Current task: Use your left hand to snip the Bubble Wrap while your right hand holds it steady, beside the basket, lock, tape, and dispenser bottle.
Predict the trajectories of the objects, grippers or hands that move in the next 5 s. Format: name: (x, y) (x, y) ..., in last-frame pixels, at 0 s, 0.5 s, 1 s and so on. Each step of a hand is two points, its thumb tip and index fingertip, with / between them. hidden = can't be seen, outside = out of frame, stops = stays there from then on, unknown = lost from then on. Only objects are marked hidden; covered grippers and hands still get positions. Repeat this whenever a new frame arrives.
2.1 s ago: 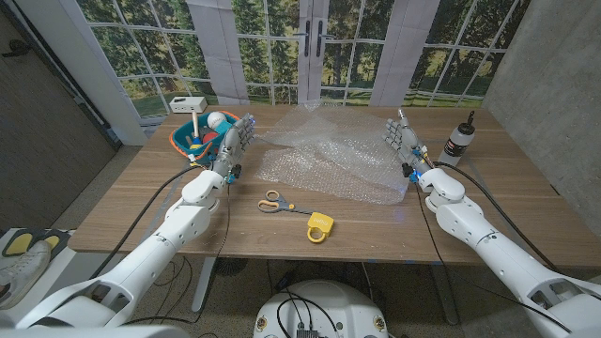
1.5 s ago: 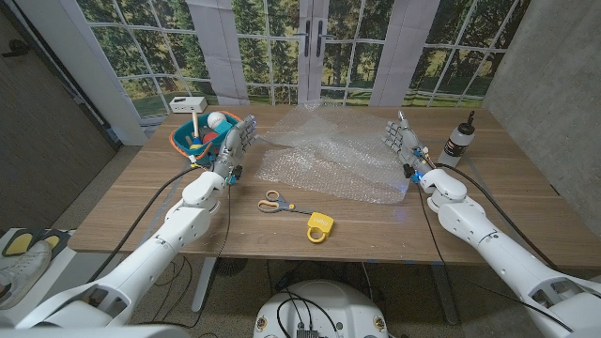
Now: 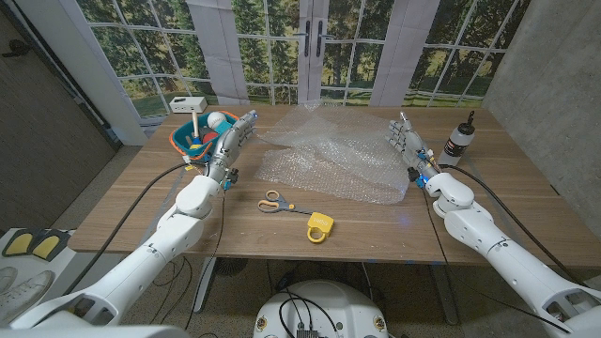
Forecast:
left hand: (255, 115)/(254, 111) (256, 114)/(254, 110) (255, 115)/(254, 110) (256, 118)/(253, 109) (257, 120)/(252, 108) (261, 122)/(257, 109) (268, 125)/(263, 110) (275, 128)/(269, 110) (277, 131)/(272, 110) (279, 133)/(274, 111) (281, 136)/(277, 111)
right hand: (403, 112)/(392, 121) (406, 113)/(394, 120) (408, 112)/(396, 119) (408, 111)/(396, 118) (407, 110)/(396, 117) (405, 111)/(396, 117) (407, 111)/(399, 116) stops

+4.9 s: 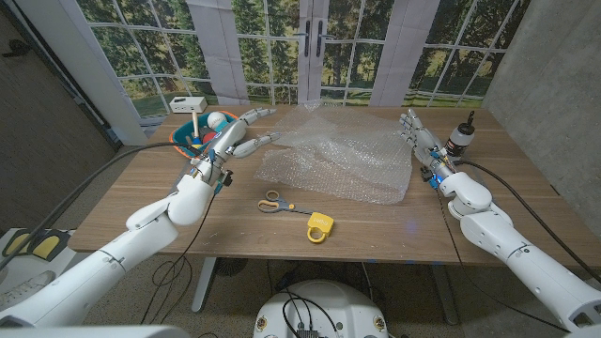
left hand: (281, 135)/(276, 111) (284, 137)/(280, 111) (286, 140)/(283, 110) (290, 146)/(288, 113) (291, 150)/(293, 117) (292, 155)/(297, 121) (293, 160)/(303, 127) (291, 165)/(305, 132) (290, 170)/(307, 138) (291, 176)/(308, 145) (291, 181)/(309, 151)

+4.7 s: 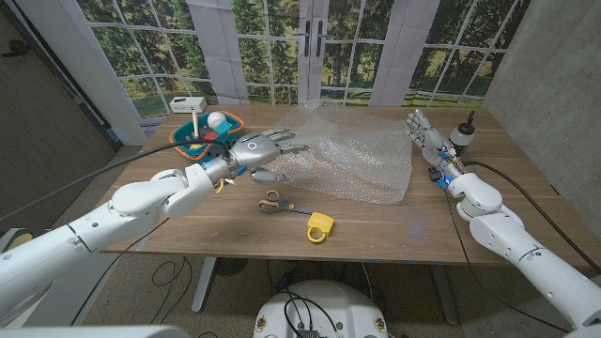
left hand: (291, 178)/(309, 147) (291, 183)/(309, 154) (290, 187)/(309, 160) (290, 191)/(309, 165) (290, 194)/(309, 170) (289, 198)/(308, 174) (288, 203)/(307, 178) (289, 206)/(307, 182) (290, 208)/(307, 185) stops

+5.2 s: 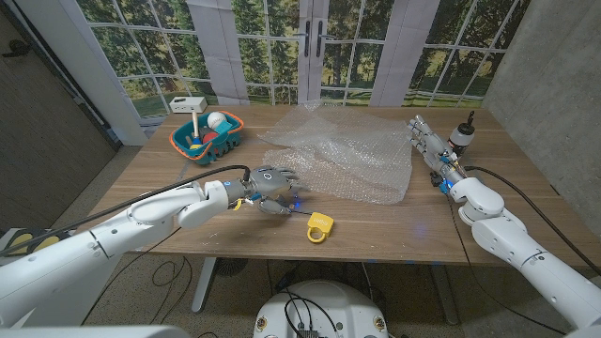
grey and orange scissors: (281, 204) (281, 204) (281, 204) (281, 204) (281, 204) (281, 206) (280, 204) (279, 201) (279, 196) (282, 188) (283, 182)
left hand: (291, 212)/(309, 190) (291, 214)/(310, 192) (291, 216)/(311, 196) (291, 216)/(311, 197) (291, 213)/(310, 198) (287, 211)/(308, 198) (284, 211)/(308, 199) (282, 211)/(307, 199) (282, 207)/(308, 193) (284, 198)/(310, 181) (287, 191)/(312, 172)

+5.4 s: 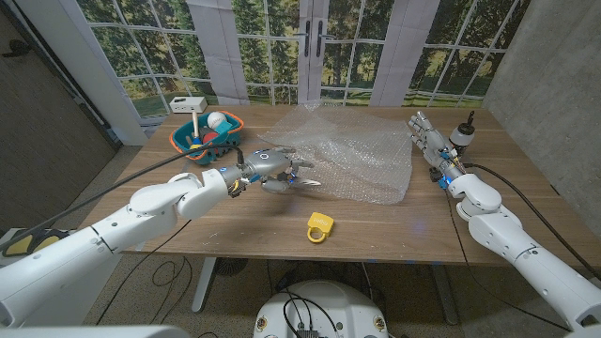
grey and orange scissors: (285, 178) (285, 179) (285, 181) (285, 181) (289, 175) (290, 169) (289, 164) (288, 158) (289, 146) (290, 136) (293, 130)
left hand: (288, 186)/(314, 165) (289, 186)/(313, 164) (289, 186)/(312, 163) (290, 185)/(313, 162) (295, 178)/(307, 163) (296, 171)/(302, 161) (296, 166)/(301, 155) (296, 160)/(300, 147) (296, 146)/(297, 133) (298, 132)/(295, 119) (301, 123)/(297, 111)

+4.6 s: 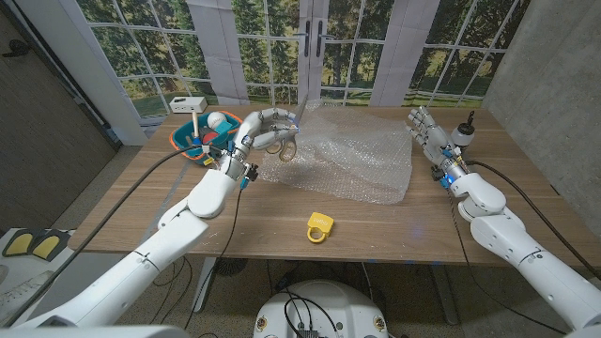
grey and orange scissors: (290, 134) (294, 130) (300, 128) (303, 125) (302, 120) (302, 117) (306, 115) (310, 114) (312, 110) (313, 106) (313, 104)
left hand: (299, 131)/(296, 116) (301, 121)/(297, 110) (306, 117)/(299, 107) (306, 113)/(300, 106) (305, 108)/(298, 101) (305, 105)/(297, 98) (308, 102)/(300, 97) (311, 100)/(302, 97) (313, 96)/(304, 94) (313, 92)/(304, 91) (313, 90)/(305, 90)
right hand: (422, 106)/(412, 111) (422, 106)/(409, 110) (420, 106)/(408, 110) (417, 108)/(406, 111) (412, 111)/(398, 115) (410, 109)/(389, 119) (408, 109)/(379, 124) (404, 110)/(375, 126) (401, 111)/(372, 127) (395, 116)/(367, 131) (388, 120)/(361, 135)

